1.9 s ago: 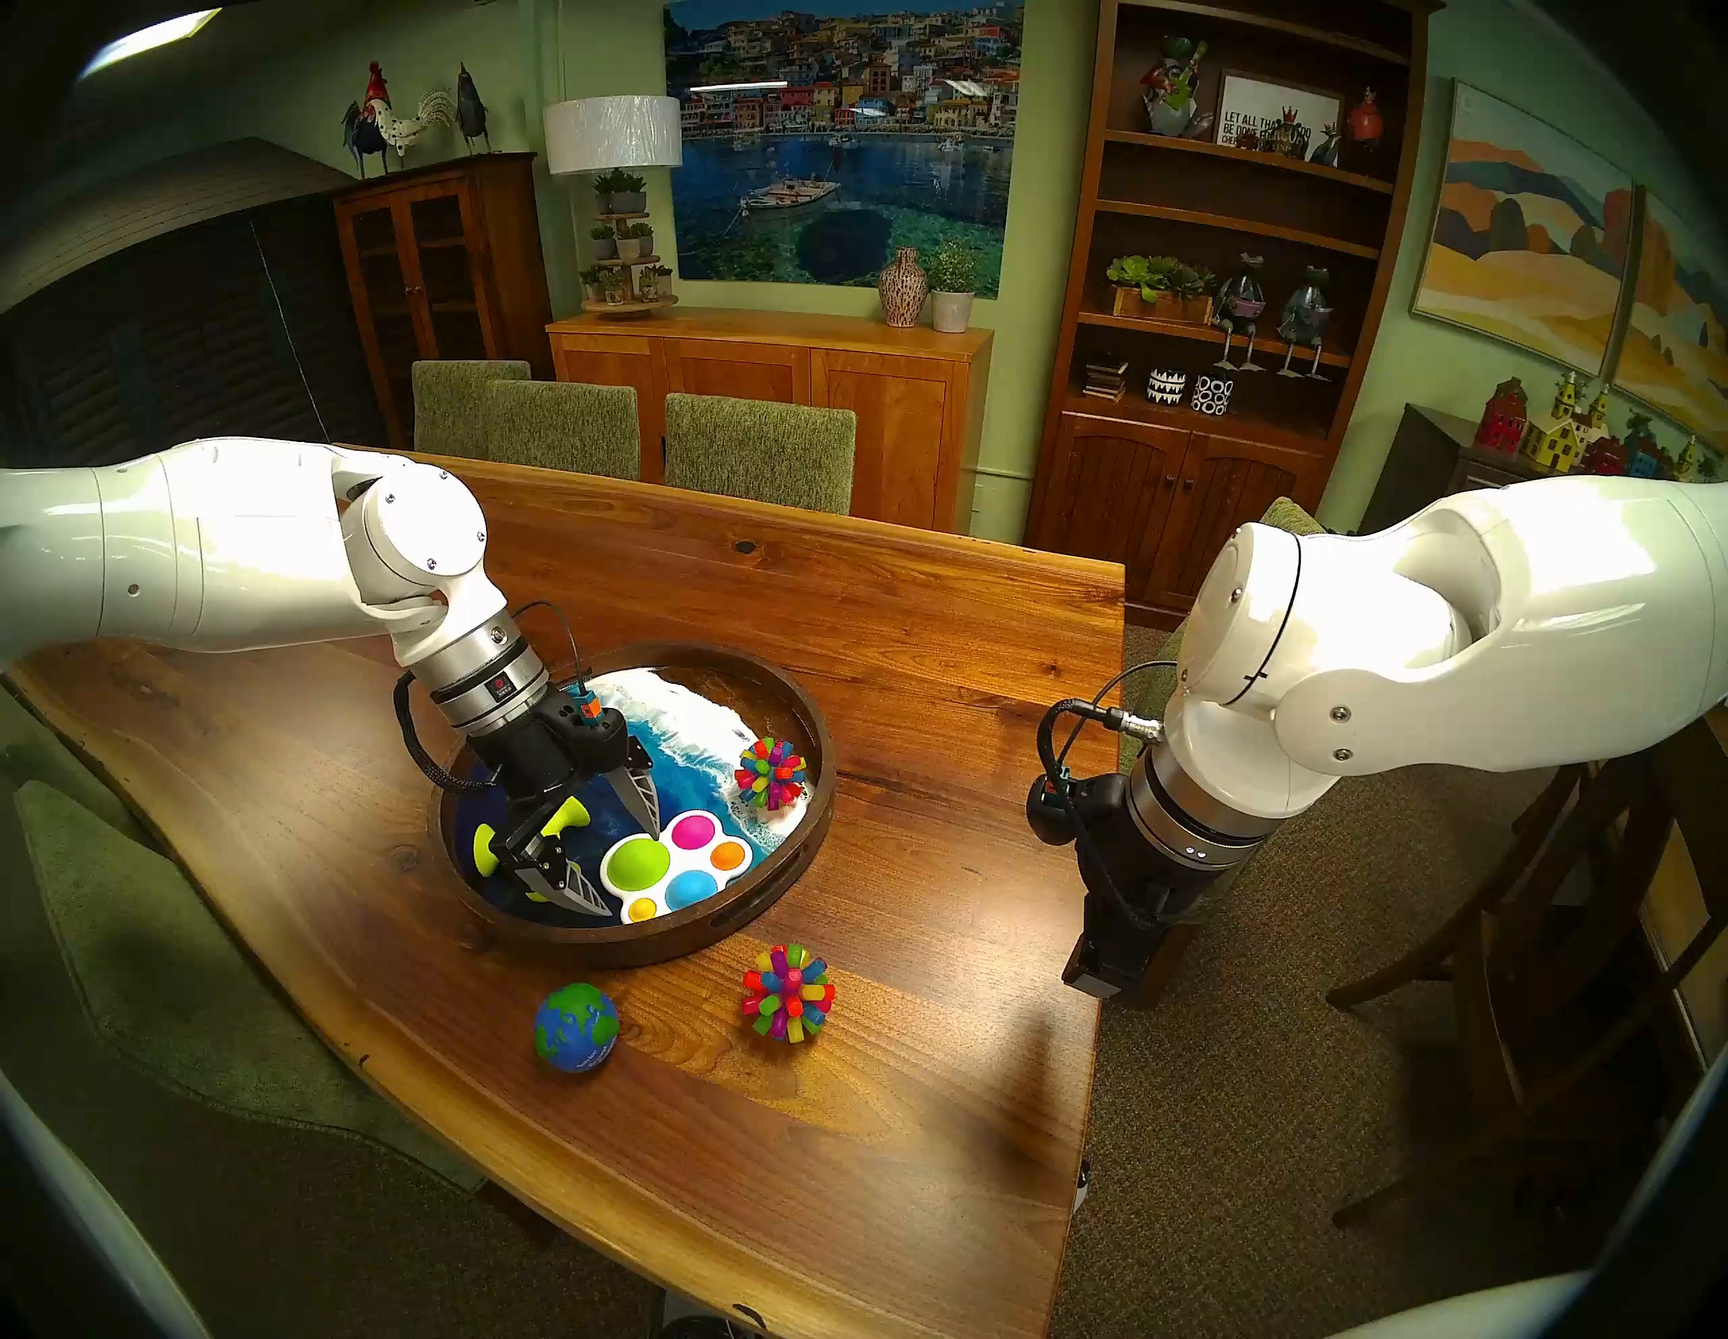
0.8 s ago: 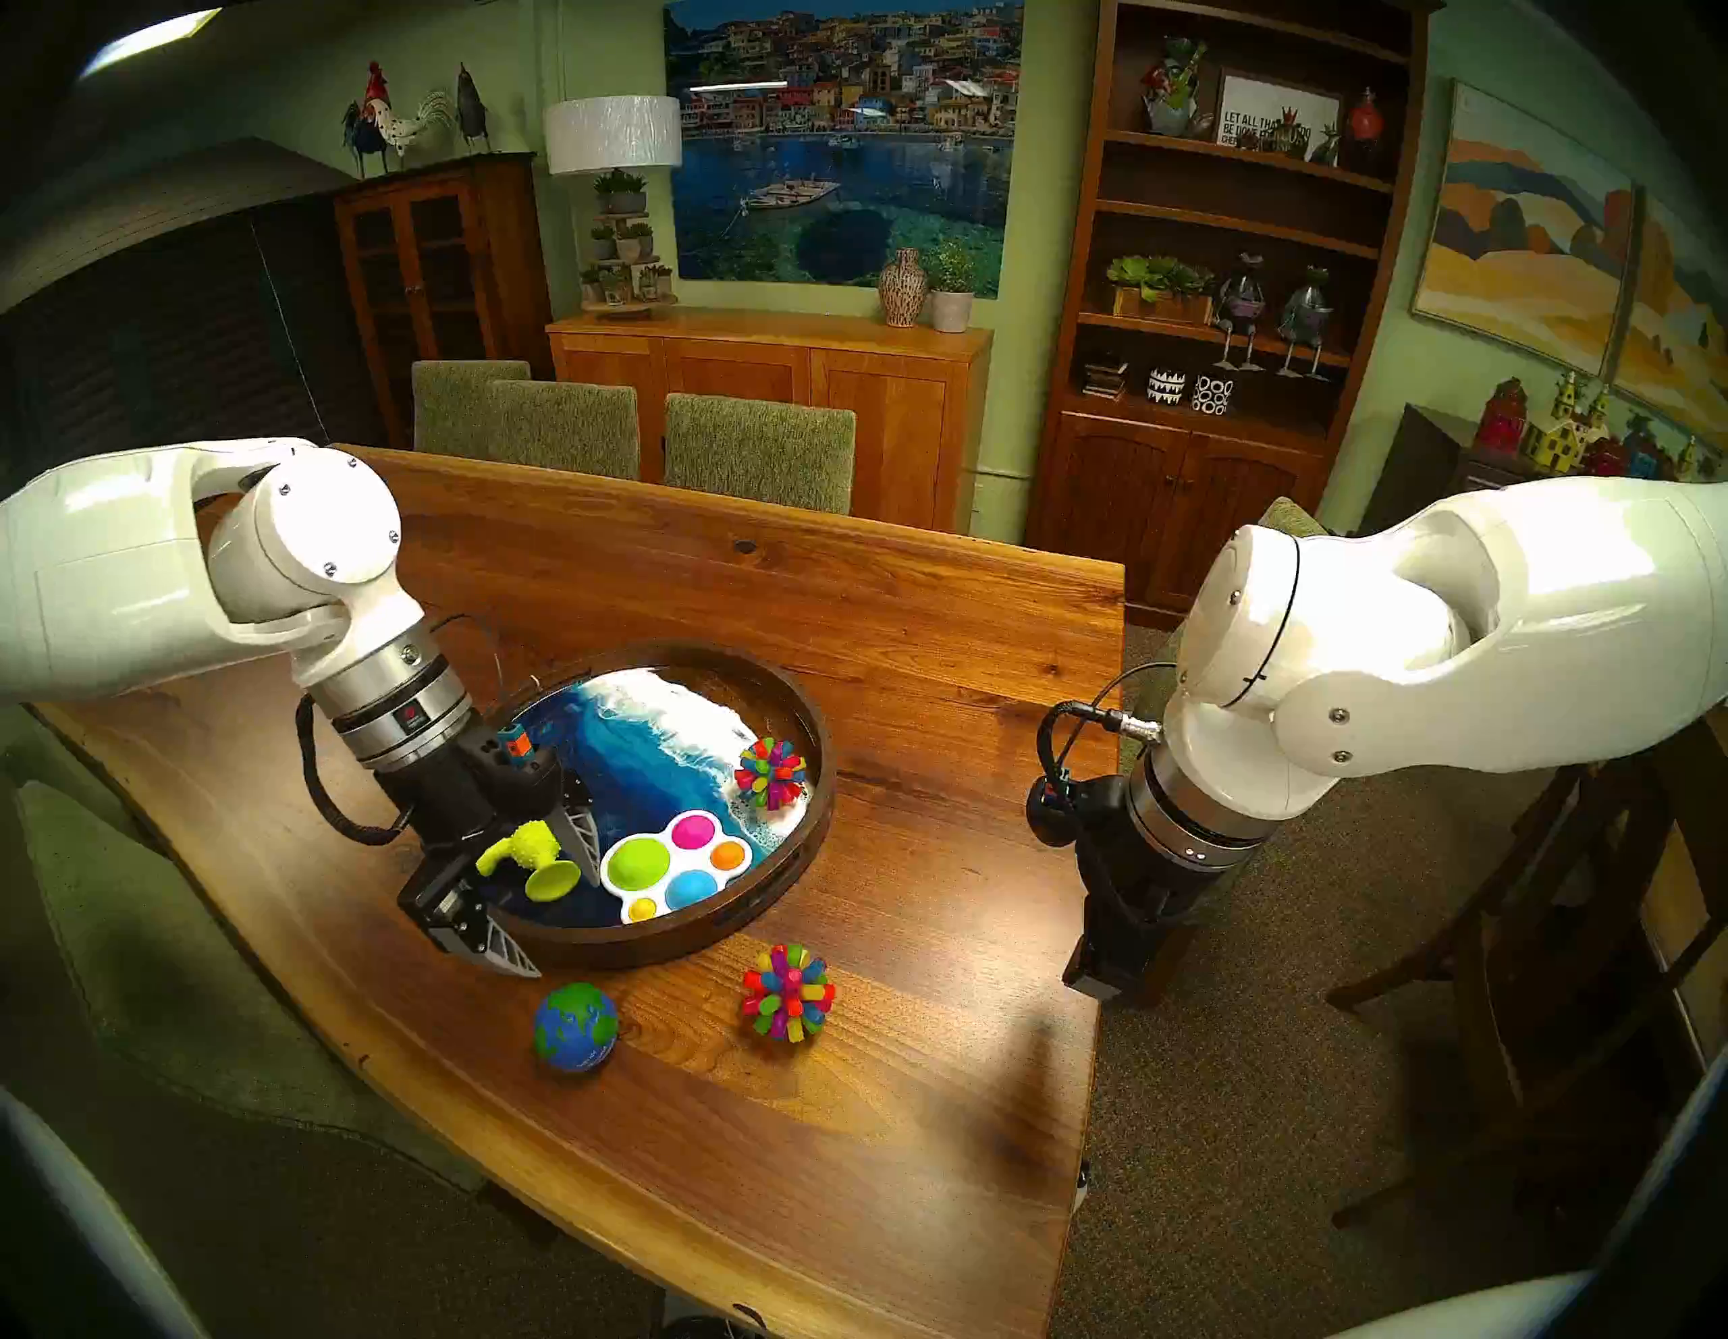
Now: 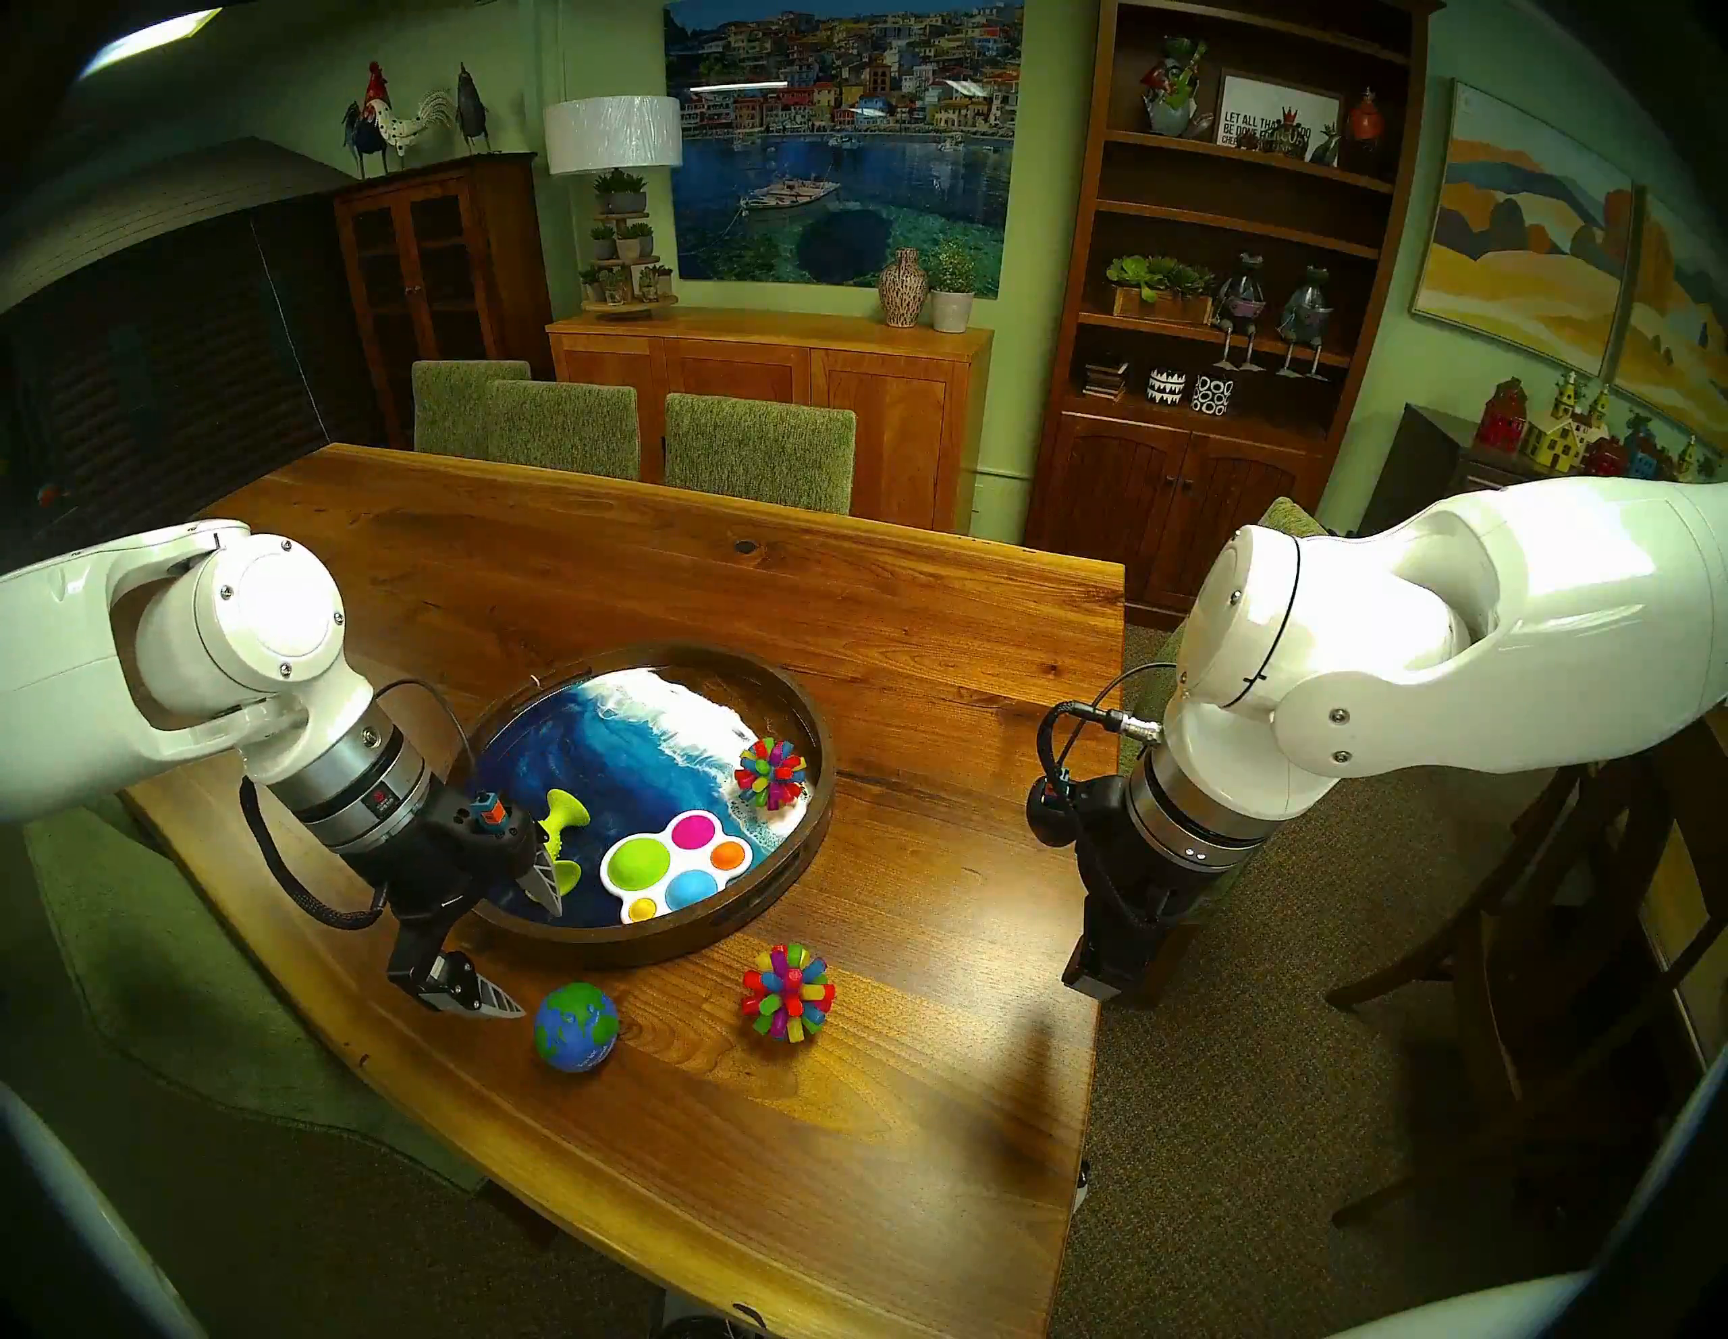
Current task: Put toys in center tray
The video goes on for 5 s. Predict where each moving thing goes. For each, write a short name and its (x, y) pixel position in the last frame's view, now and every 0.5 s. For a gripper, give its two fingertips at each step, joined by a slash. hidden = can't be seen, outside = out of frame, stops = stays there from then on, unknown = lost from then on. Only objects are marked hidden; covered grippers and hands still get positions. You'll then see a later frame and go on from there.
blue-green globe ball: (575, 1026) (575, 1026) (575, 1026) (580, 991) (585, 955) (591, 897) (598, 804) (628, 803) (652, 805) (621, 755) (580, 697)
robot's left gripper: (531, 886)/(489, 981) (536, 923)/(492, 1012) (564, 936)/(527, 1021) (569, 979)/(549, 1021) (567, 1000)/(560, 1012) (550, 828)/(547, 838) (564, 760)/(564, 768) (610, 788)/(610, 798) (617, 763)/(616, 825) (607, 752)/(591, 826) (552, 823)/(512, 910)

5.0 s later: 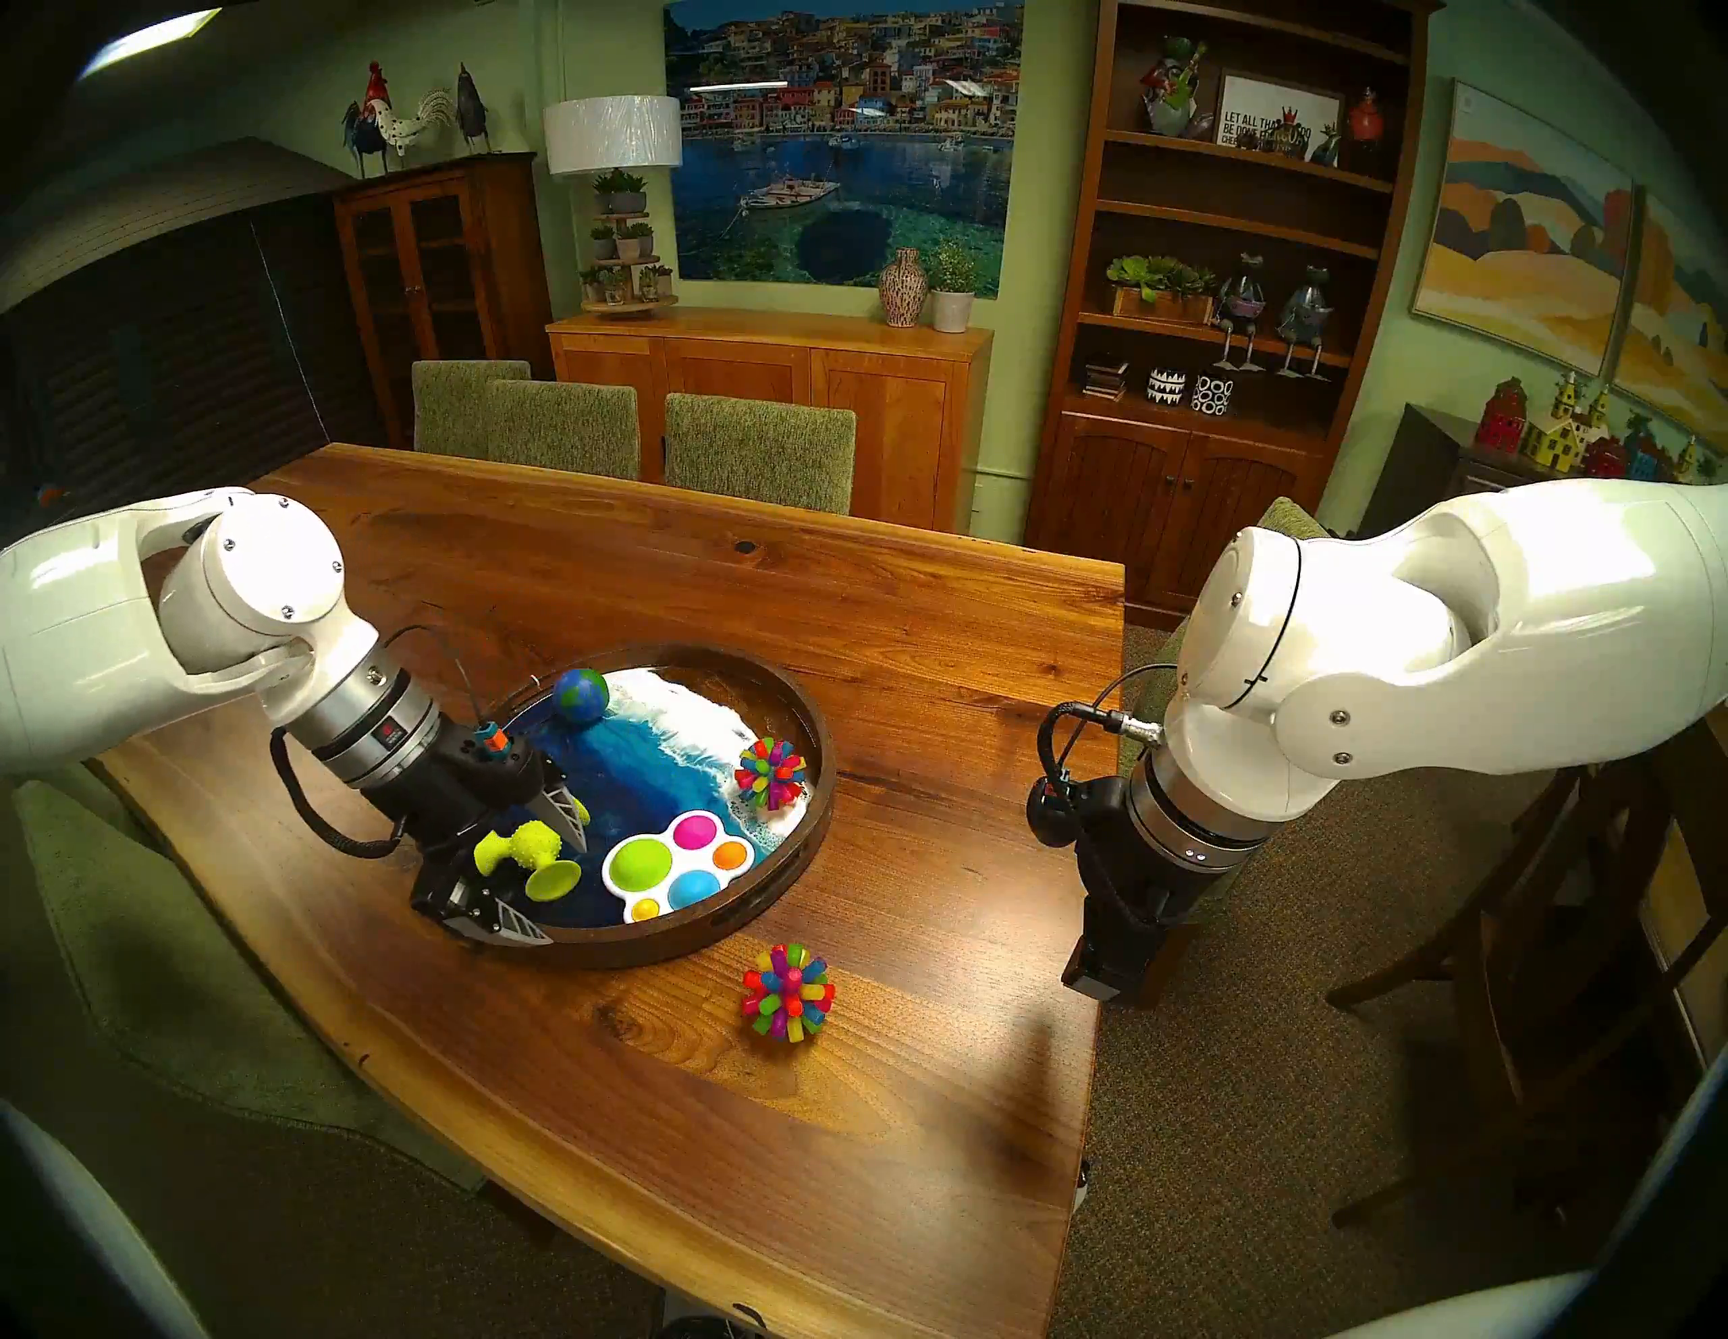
blue-green globe ball: (580, 697) (551, 691) (524, 710) (515, 718) (506, 725) stops
robot's left gripper: (552, 823)/(512, 910) (516, 814)/(478, 904) stops
robot's right gripper: (1112, 861)/(1090, 958) (1111, 863)/(1089, 959) (1048, 885)/(1027, 985) (969, 903)/(937, 999) (908, 918)/(869, 1014) (857, 928)/(817, 1028) (841, 932)/(799, 1030) (833, 921)/(792, 1014) (829, 934)/(788, 1023) stops

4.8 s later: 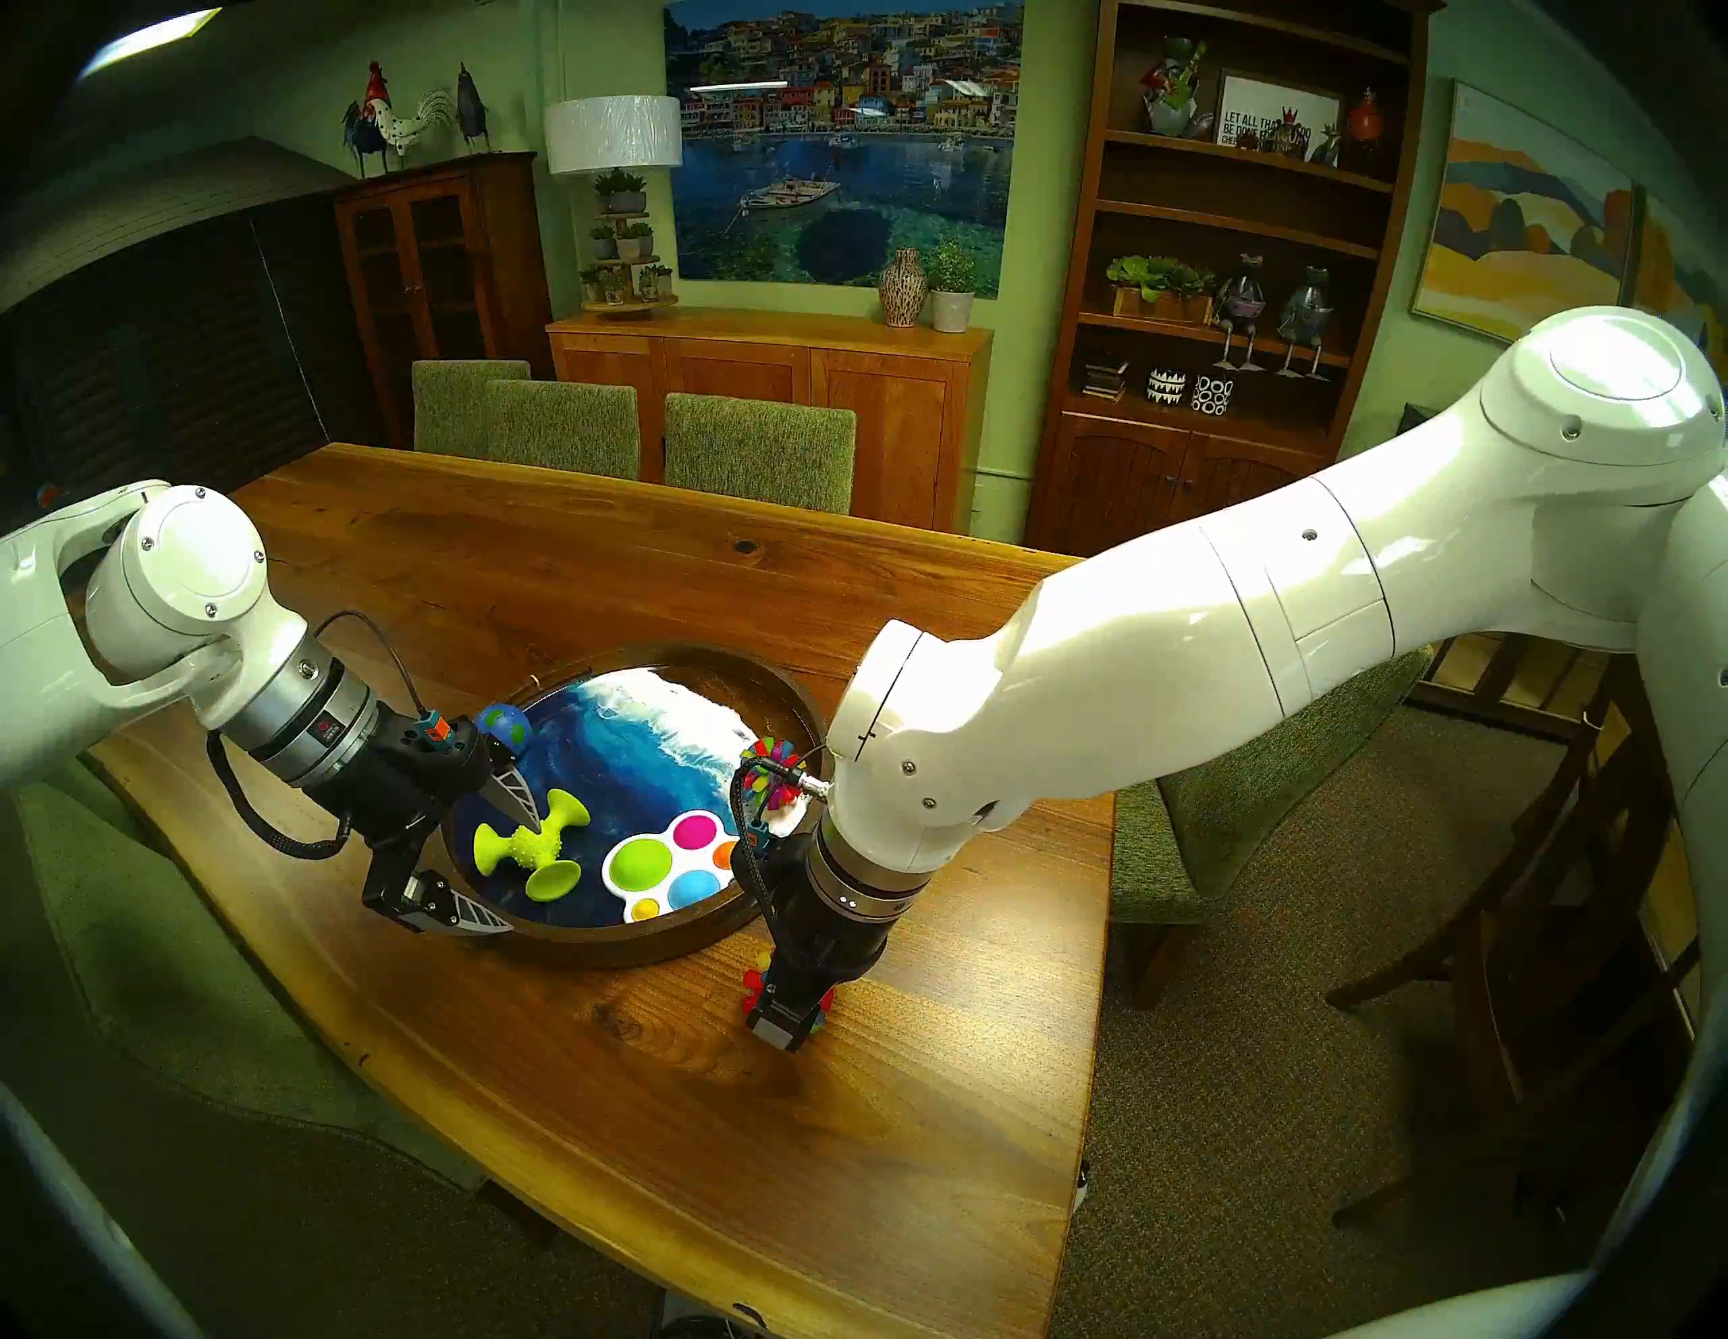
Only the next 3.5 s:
multicolored spiky ball: (788, 993) (788, 961) (788, 929) (769, 818) (713, 813) (713, 842) stops
robot's right gripper: (825, 932)/(784, 1015) (823, 942)/(784, 1022) (828, 909)/(815, 937) (807, 815)/(794, 836) (743, 800)/(729, 819) (750, 800)/(712, 854) (783, 793)/(740, 863) (864, 784)/(824, 856)

